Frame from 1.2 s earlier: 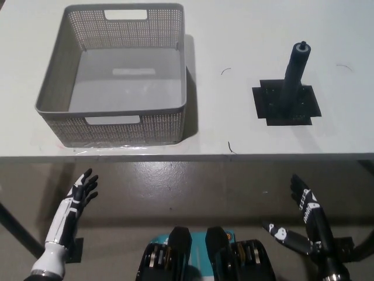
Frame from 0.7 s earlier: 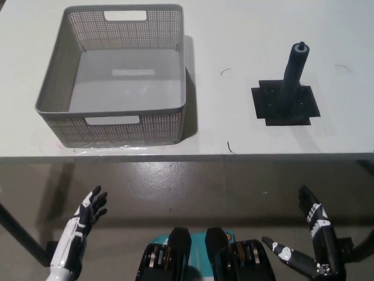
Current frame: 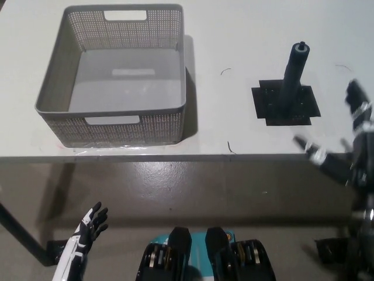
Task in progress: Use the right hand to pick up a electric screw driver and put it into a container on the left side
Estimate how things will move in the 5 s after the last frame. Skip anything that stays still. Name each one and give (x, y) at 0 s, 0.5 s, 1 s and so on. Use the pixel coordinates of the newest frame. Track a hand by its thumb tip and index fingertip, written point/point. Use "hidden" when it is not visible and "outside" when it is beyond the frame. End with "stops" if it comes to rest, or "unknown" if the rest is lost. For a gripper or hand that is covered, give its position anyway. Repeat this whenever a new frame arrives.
dark cylindrical electric screwdriver: (293, 78) (293, 78) (293, 78) (293, 77) (292, 75) (292, 74) (287, 68) (271, 44) (232, 22) (159, 20) (140, 29)
left robot hand: (82, 222)/(100, 203) (83, 227)/(101, 206) (82, 233)/(100, 213) (82, 236)/(100, 216) (83, 242)/(100, 222) (82, 247)/(100, 227) (82, 248)/(101, 228) (82, 251)/(101, 231) (82, 265)/(100, 244) (87, 280)/(106, 261) (91, 280)/(109, 264)
right robot hand: (295, 138)/(354, 80) (305, 79)/(359, 33) (282, 72)/(328, 32) (270, 66)/(302, 39) (280, 43)/(282, 33) (278, 42)/(277, 32) (272, 38)/(272, 28) (257, 12)/(263, 0) (217, 0)/(221, 0) (135, 0)/(137, 0) (107, 0)/(109, 0)

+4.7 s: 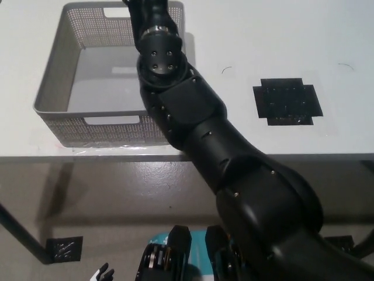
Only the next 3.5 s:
dark cylindrical electric screwdriver: (143, 18) (138, 36) (162, 83) (160, 87) (161, 86) (168, 84) stops
left robot hand: (89, 280)/(108, 263) (92, 280)/(110, 265) (97, 280)/(115, 266) (100, 280)/(119, 266) (103, 280)/(122, 266) (103, 280)/(122, 266) (101, 280)/(120, 263) (88, 267)/(107, 248)
right robot hand: (117, 0)/(118, 0) (101, 0)/(103, 0) (141, 53)/(136, 39) (139, 48)/(153, 29) (134, 42)/(167, 14) (184, 30)/(225, 2) (267, 142)/(306, 101) (280, 243)/(313, 207)

